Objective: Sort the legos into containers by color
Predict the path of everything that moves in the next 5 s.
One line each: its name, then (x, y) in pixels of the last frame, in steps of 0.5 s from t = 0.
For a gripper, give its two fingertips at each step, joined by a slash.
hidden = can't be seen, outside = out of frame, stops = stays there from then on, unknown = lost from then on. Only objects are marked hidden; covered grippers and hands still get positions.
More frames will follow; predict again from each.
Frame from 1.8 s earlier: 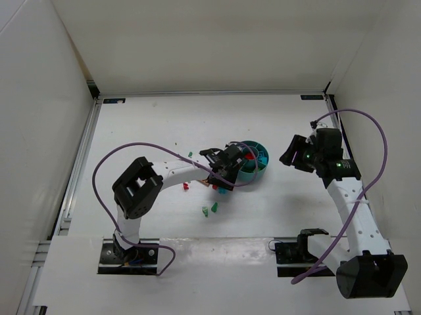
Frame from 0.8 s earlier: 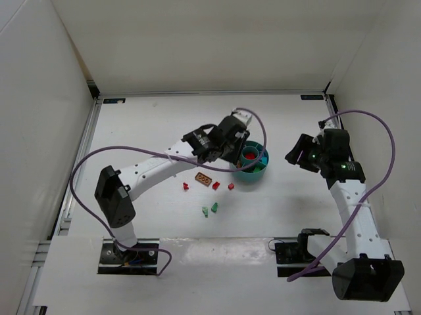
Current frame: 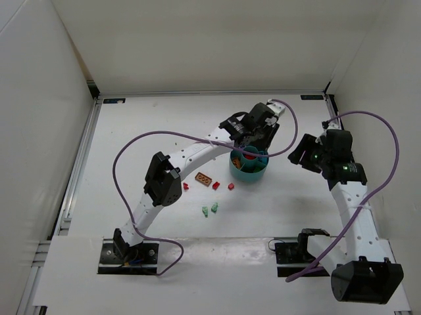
red lego piece: (216, 186) (216, 186) (216, 186) (216, 186) (216, 186) (216, 186) (216, 186) (218, 183) (224, 173) (237, 164) (250, 156)
robot's left gripper: (261, 140)/(269, 145) (258, 142)/(270, 149) (240, 134)/(260, 144) (176, 167)/(199, 168) (148, 199)/(169, 191) (143, 203)/(164, 194) (143, 203)/(164, 194) (142, 203)/(164, 194) (153, 192)/(175, 186) (166, 182)/(187, 177) (171, 182)/(190, 178)
robot's right gripper: (290, 156)/(302, 161) (290, 156)/(302, 161) (285, 157)/(298, 161) (237, 169)/(248, 165) (211, 183)/(221, 179) (212, 186)/(221, 183) (211, 185)/(219, 183) (215, 185)/(217, 184) (231, 154)/(233, 153) (250, 145)/(252, 145) (247, 146)/(257, 146)

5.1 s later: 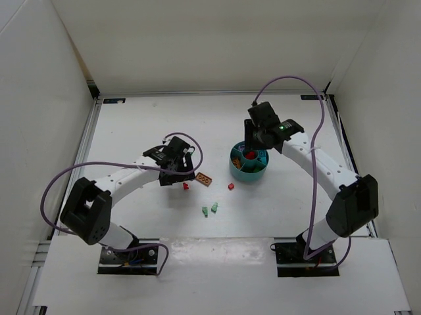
red lego piece: (185, 186) (185, 186) (185, 186) (186, 187) hidden hidden (251, 154) (251, 154) hidden hidden (251, 154)
robot's left gripper: (172, 183)/(190, 179) (179, 187)/(190, 185) (181, 189)/(189, 187) (184, 187)/(188, 186) (209, 154)/(214, 155) (246, 139)/(251, 141) (245, 146)/(253, 148) (226, 142)/(244, 147) (172, 170)/(194, 168) (147, 201)/(168, 193) (146, 203)/(167, 195)
robot's right gripper: (247, 145)/(258, 145) (256, 148)/(267, 148) (262, 152)/(273, 153) (271, 152)/(282, 154) (278, 156)/(288, 159) (290, 156)/(300, 159) (292, 156)/(302, 160) (286, 156)/(297, 158) (234, 176)/(245, 170) (209, 203)/(218, 195) (209, 209)/(217, 202)

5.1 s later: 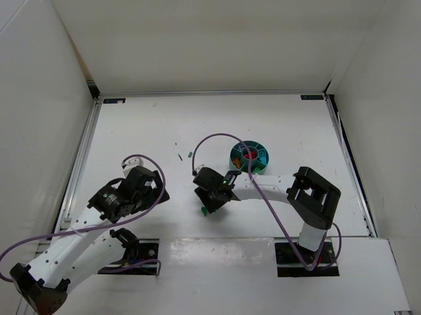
green lego piece: hidden (214, 208) hidden hidden (253, 169) hidden hidden hidden hidden hidden (253, 169)
square red lego: hidden hidden hidden (231, 186) (231, 186) hidden hidden hidden hidden hidden (253, 154)
robot's left gripper: (146, 203)/(167, 195) (148, 203)/(170, 195) (152, 203)/(173, 196) (167, 199)/(189, 194) (178, 195)/(200, 193) (177, 197)/(199, 194) (169, 206)/(191, 202) (166, 208)/(188, 203) (165, 208)/(187, 203) (164, 208)/(186, 203) (176, 203)/(198, 200)
robot's right gripper: (209, 208)/(218, 202) (211, 205)/(216, 202) (215, 202)/(220, 198) (252, 162)/(259, 161) (254, 162)/(263, 161) (238, 173)/(248, 169) (224, 189)/(233, 185) (226, 188)/(234, 185) (228, 186)/(233, 185) (229, 187)/(233, 186) (253, 147)/(257, 147)

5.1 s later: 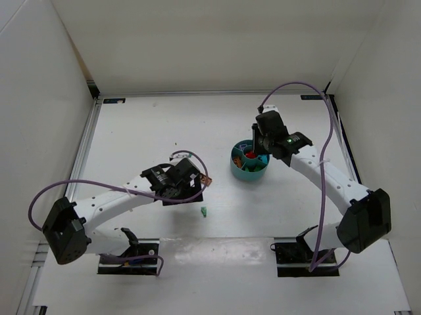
green lego piece: (204, 211) (204, 211) (204, 211) (206, 208) (211, 202) hidden hidden hidden hidden (248, 169) (248, 169)
robot's left gripper: (177, 202)/(199, 199) (183, 197)/(205, 196) (193, 205)/(210, 206) (202, 211)/(206, 211) (221, 184)/(225, 185) (245, 165)/(250, 166) (246, 163)/(251, 165) (247, 163)/(252, 165) (245, 160)/(257, 163) (232, 152)/(253, 156) (167, 187)/(189, 182)
robot's right gripper: (254, 147)/(258, 146) (248, 150)/(257, 149) (261, 146)/(271, 146) (275, 151)/(286, 152) (281, 154)/(292, 156) (296, 156)/(308, 159) (295, 156)/(306, 159) (291, 157)/(302, 160) (290, 158)/(301, 161) (287, 158)/(298, 160) (228, 155)/(239, 152)

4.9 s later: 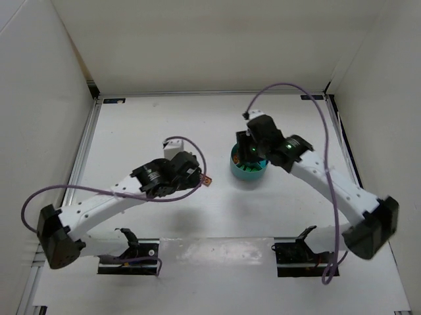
robot's left gripper: (173, 181)/(196, 178) (139, 209)/(160, 198) (137, 210)/(160, 201) (137, 212)/(158, 202) (136, 211)/(157, 201) (131, 202)/(151, 192) (127, 200)/(146, 189) (126, 197)/(146, 187) (125, 196)/(145, 186) (129, 194)/(152, 186) (155, 163)/(178, 159)
robot's right gripper: (238, 156)/(250, 154) (187, 159)/(197, 156) (185, 156)/(194, 155) (186, 155)/(193, 154) (186, 155)/(191, 155) (189, 154)/(193, 154) (188, 155)/(194, 155) (190, 155)/(191, 155) (191, 155)/(191, 155) (200, 164)/(200, 164) (210, 127)/(213, 126)

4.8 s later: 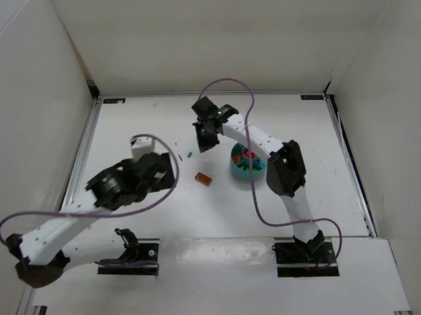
robot's left gripper: (145, 179)/(170, 175) (168, 153)/(188, 154) (180, 155)/(195, 157) (184, 153)/(194, 154) (185, 153)/(191, 154) (185, 154)/(190, 155) (187, 154)/(188, 155) (189, 153)/(189, 153) (190, 144)/(190, 144) (225, 154)/(225, 154) (245, 148)/(246, 149)
robot's right gripper: (201, 151)/(201, 151) (241, 112)/(248, 113) (252, 119)/(259, 119) (253, 119)/(260, 120) (257, 118)/(263, 120) (263, 117)/(269, 119) (267, 115)/(274, 117) (269, 119)/(276, 121) (270, 121)/(276, 123) (276, 126)/(282, 128) (285, 127)/(291, 129)

